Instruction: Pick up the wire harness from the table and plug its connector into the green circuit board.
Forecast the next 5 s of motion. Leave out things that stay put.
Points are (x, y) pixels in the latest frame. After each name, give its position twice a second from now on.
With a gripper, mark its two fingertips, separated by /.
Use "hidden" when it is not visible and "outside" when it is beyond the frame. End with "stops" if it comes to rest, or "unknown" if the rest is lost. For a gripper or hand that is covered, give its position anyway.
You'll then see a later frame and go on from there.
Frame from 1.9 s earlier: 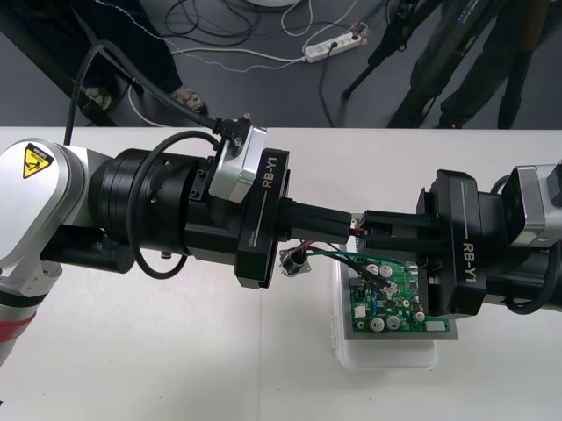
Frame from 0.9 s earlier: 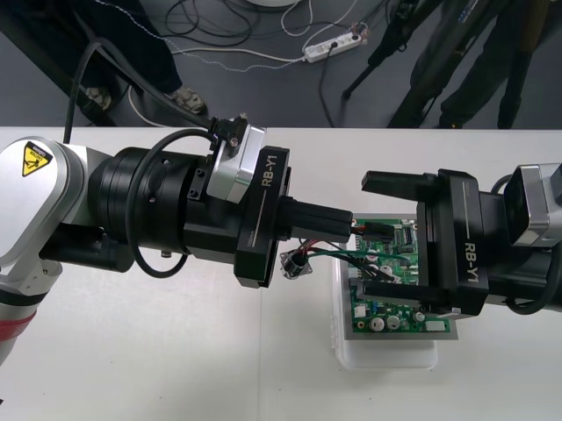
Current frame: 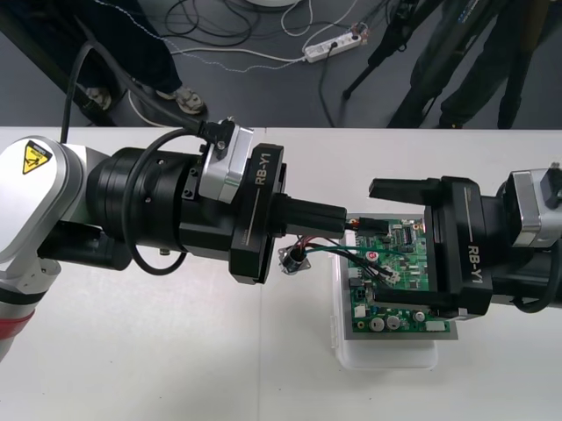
wire harness with connectors: (333, 250) (310, 262) (296, 262) (283, 267) (267, 278) (255, 282) (263, 285) (280, 293) (290, 295) (299, 294) (306, 292)
robot's left gripper: (339, 233)/(339, 232) (314, 248)/(314, 247) (301, 250)/(301, 249) (272, 255)/(272, 254) (256, 270)/(256, 269) (238, 270)/(238, 269) (252, 277)/(252, 277) (272, 284)/(272, 283) (283, 288)/(283, 287) (298, 288)/(298, 287) (308, 285)/(308, 284)
robot's right gripper: (369, 284)/(369, 190) (389, 292)/(382, 203) (410, 292)/(403, 210) (437, 305)/(429, 233) (451, 275)/(453, 209) (478, 265)/(479, 201) (490, 284)/(484, 222) (485, 300)/(476, 240) (477, 317)/(464, 259) (467, 312)/(450, 256) (471, 304)/(455, 249)

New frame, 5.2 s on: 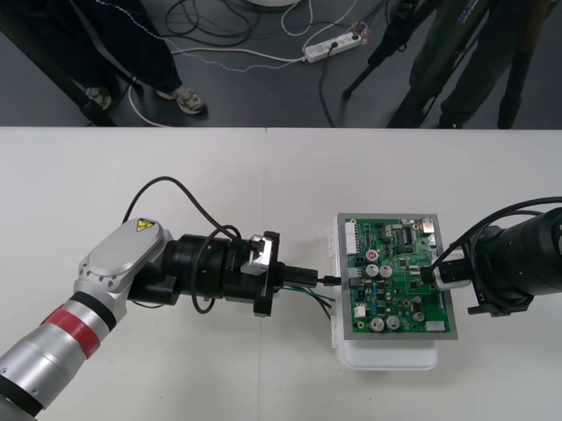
robot's left gripper: (311, 285)/(311, 285) (315, 282)/(315, 282) (318, 289)/(318, 288) (318, 286)/(319, 286) (318, 286)/(318, 285) (320, 286)/(320, 285) (322, 289)/(322, 288) (323, 290)/(323, 289) (327, 286)/(327, 285) (328, 286)/(328, 285) (328, 290)/(329, 280)
robot's right gripper: (469, 302)/(453, 247) (464, 305)/(448, 250) (457, 306)/(442, 252) (457, 308)/(441, 254) stops

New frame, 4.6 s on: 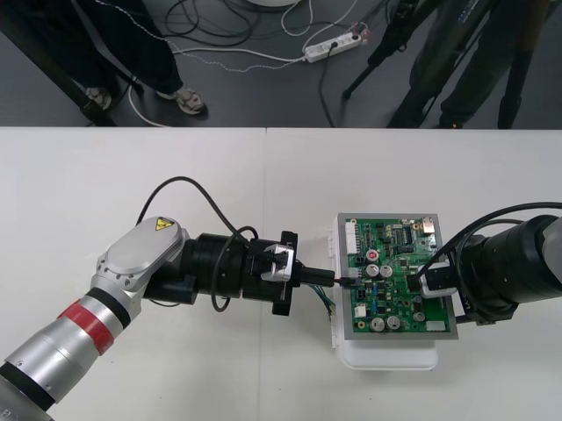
robot's left gripper: (328, 286)/(328, 285) (327, 295)/(329, 274) (305, 301)/(308, 245) (262, 292)/(266, 237) (211, 291)/(221, 237) (175, 282)/(191, 225) (151, 271)/(170, 209) (143, 274)/(165, 210) (135, 280)/(157, 214) (134, 282)/(156, 216) (132, 286)/(155, 220)
robot's right gripper: (455, 311)/(439, 256) (455, 311)/(439, 257) (455, 311)/(439, 257) (460, 305)/(445, 250) (488, 291)/(473, 233) (497, 281)/(478, 219) (491, 250)/(476, 183) (495, 248)/(480, 181) (525, 265)/(500, 194) (528, 282)/(500, 208) (528, 284)/(500, 210)

